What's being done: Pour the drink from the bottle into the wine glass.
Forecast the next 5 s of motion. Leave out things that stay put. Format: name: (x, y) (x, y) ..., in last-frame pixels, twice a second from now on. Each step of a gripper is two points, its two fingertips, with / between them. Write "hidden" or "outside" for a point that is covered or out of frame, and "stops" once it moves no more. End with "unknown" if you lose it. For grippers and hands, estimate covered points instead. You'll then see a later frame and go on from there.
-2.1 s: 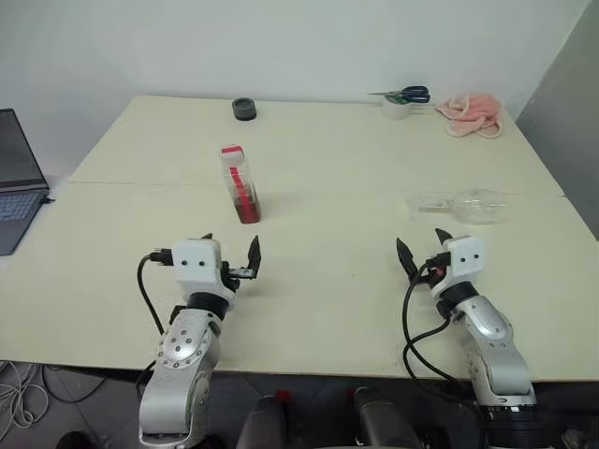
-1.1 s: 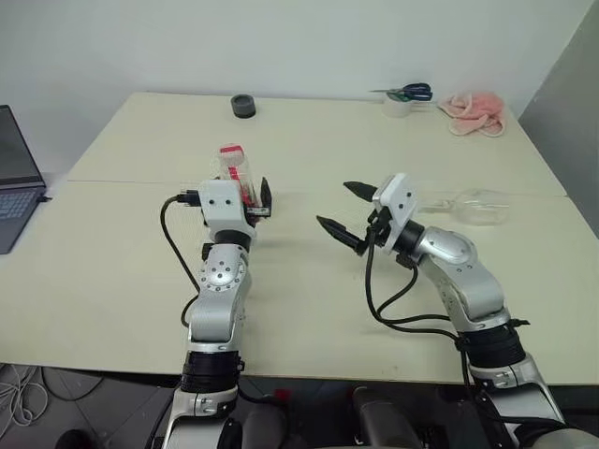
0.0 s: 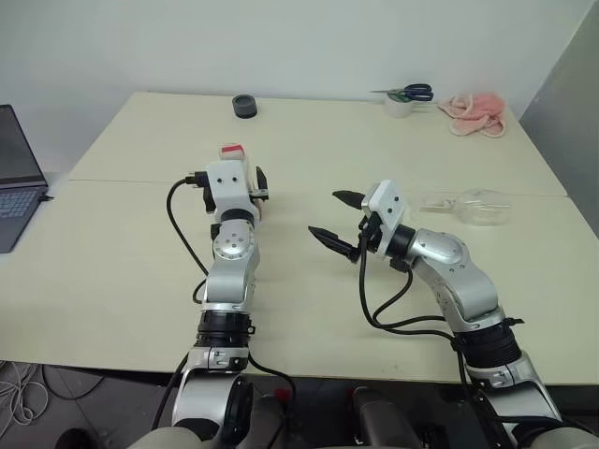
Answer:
clear drink bottle with red stripe: (241, 186) (241, 186) (271, 194) (301, 209) (315, 219) (315, 219) (325, 220) (325, 219) (327, 224) stops
white bottle cap with red stripe: (231, 152) (234, 152) (270, 162) (303, 176) (316, 184) (315, 184) (326, 184) (326, 184) (328, 192) (328, 191) (324, 191)
left gripper: (214, 167)/(257, 166) (220, 161)/(260, 159) (259, 173)/(286, 177) (293, 187)/(318, 198) (306, 195)/(331, 212) (306, 195)/(332, 210) (318, 192)/(346, 209) (317, 193)/(343, 213) (318, 201)/(345, 217) stops
right gripper: (308, 226)/(331, 193) (310, 231)/(333, 198) (324, 196)/(352, 166) (322, 181)/(352, 152) (303, 196)/(331, 170) (299, 189)/(318, 174) (315, 195)/(320, 172) (306, 205)/(318, 167) (306, 190)/(333, 162) (308, 188)/(326, 175) (306, 194)/(316, 176)

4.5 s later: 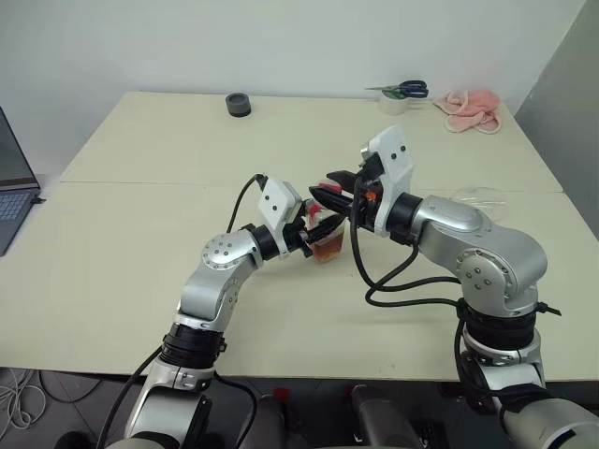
right gripper: (308, 188)/(326, 175) (306, 194)/(316, 176) (304, 201)/(307, 177) (305, 182)/(319, 138) (308, 198)/(338, 165) (305, 191)/(335, 162) (318, 199)/(345, 167) (330, 207)/(355, 172) (304, 206)/(330, 172) (300, 193)/(327, 161) (318, 203)/(342, 168)

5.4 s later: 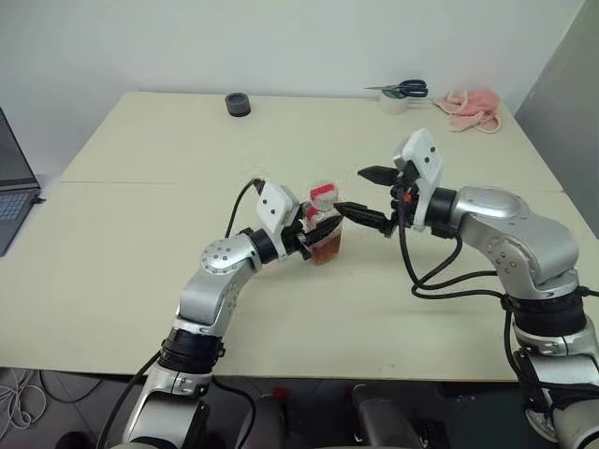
clear drink bottle with red stripe: (324, 225) (324, 225) (324, 224) (323, 224) (322, 223) (321, 225) (320, 223) (316, 220) (284, 211) (249, 201) (215, 191)
white bottle cap with red stripe: (324, 193) (324, 193) (324, 192) (320, 200) (334, 195) (375, 185) (435, 233) (458, 246) hidden hidden hidden
left gripper: (315, 200)/(343, 216) (315, 200)/(343, 216) (315, 200)/(343, 216) (315, 201)/(342, 216) (314, 199)/(341, 214) (314, 202)/(341, 217) (311, 200)/(338, 214) (307, 196)/(335, 210) (273, 194)/(303, 204) (237, 192)/(269, 200) (201, 191)/(236, 196)
right gripper: (333, 205)/(357, 172) (333, 222)/(354, 186) (309, 204)/(331, 171) (309, 192)/(316, 181) (325, 181)/(330, 174) (369, 170)/(373, 163) (433, 221)/(439, 217) (441, 234)/(465, 225) (406, 227)/(432, 206) (360, 229)/(383, 201) (313, 232)/(334, 196)

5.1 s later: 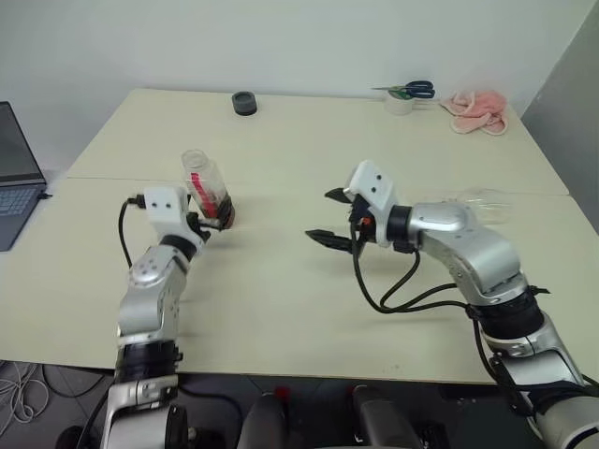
clear drink bottle with red stripe: (208, 189) (212, 189) (195, 193) (195, 193) (195, 193) (195, 193) (186, 194) (197, 192) stops
clear wine glass: (462, 206) (459, 204) (447, 199) (447, 197) (445, 186) (444, 176) (366, 130) (315, 196) (321, 200) stops
left gripper: (194, 191)/(229, 195) (220, 245)/(256, 260) (295, 216)/(322, 246) (291, 213)/(319, 244) (288, 213)/(316, 244) (285, 213)/(314, 244) (257, 209)/(289, 234) (232, 229)/(266, 249) (228, 229)/(262, 248) (219, 227)/(255, 245) (203, 225)/(241, 240)
right gripper: (304, 232)/(324, 195) (384, 218)/(404, 200) (413, 196)/(414, 186) (413, 189)/(416, 180) (418, 183)/(430, 177) (424, 178)/(443, 174) (356, 154)/(369, 151) (314, 215)/(326, 211) (315, 218)/(325, 214) (321, 229)/(332, 218) (332, 252)/(349, 224)

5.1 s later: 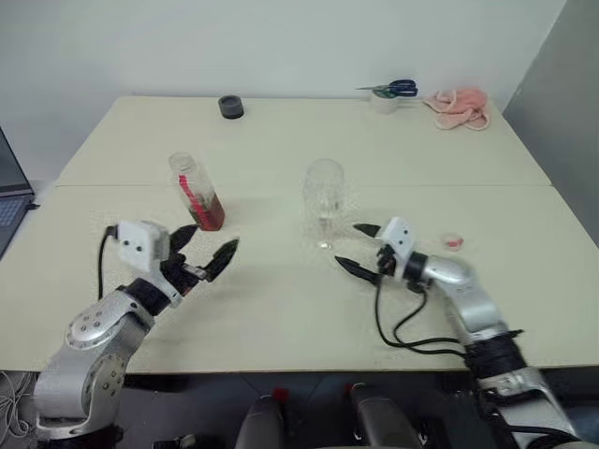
clear drink bottle with red stripe: (197, 192) (199, 190) (201, 189) (201, 189) (213, 182) (242, 164) (271, 146) (290, 140) (295, 129) (297, 119) (298, 117)
left gripper: (199, 224)/(239, 239) (170, 207)/(215, 214) (164, 185)/(210, 190) (176, 177)/(218, 181) (199, 162)/(236, 169) (238, 140)/(268, 156) (278, 119)/(301, 143) (311, 120)/(310, 151) (320, 114)/(306, 147) (322, 105)/(307, 140) (324, 104)/(309, 138)
right gripper: (334, 256)/(353, 225) (333, 207)/(346, 163) (314, 167)/(327, 117) (310, 158)/(326, 112) (318, 170)/(337, 126) (340, 203)/(361, 164) (362, 237)/(386, 201) (361, 242)/(388, 207) (365, 234)/(395, 201) (367, 230)/(398, 197) (368, 223)/(400, 190)

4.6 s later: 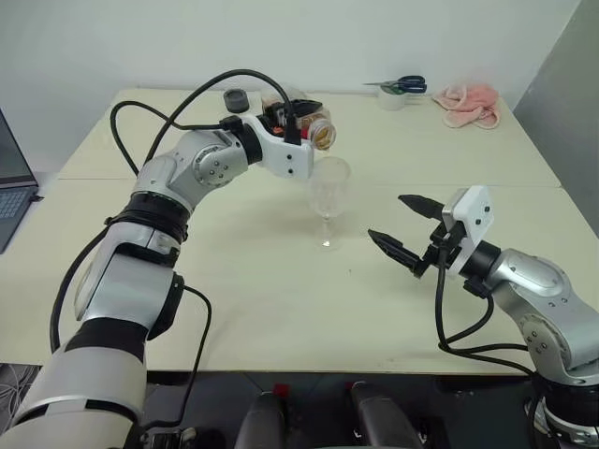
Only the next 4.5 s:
clear drink bottle with red stripe: (298, 118) (299, 117) (296, 116) (294, 114) (293, 113) (291, 112) (288, 111) (267, 128) (231, 162) (211, 182)
left gripper: (323, 104)/(308, 138) (325, 104)/(309, 138) (323, 106)/(306, 139) (320, 104)/(303, 137) (320, 102)/(302, 136) (317, 98)/(303, 133) (313, 91)/(305, 127) (273, 102)/(289, 129) (221, 145)/(248, 157) (184, 175)/(226, 179)
right gripper: (367, 229)/(398, 196) (369, 222)/(401, 189) (369, 219)/(401, 186) (369, 216)/(401, 183) (369, 213)/(401, 180) (368, 213)/(399, 178) (366, 213)/(398, 177) (351, 207)/(379, 168) (316, 200)/(337, 154) (295, 196)/(312, 146)

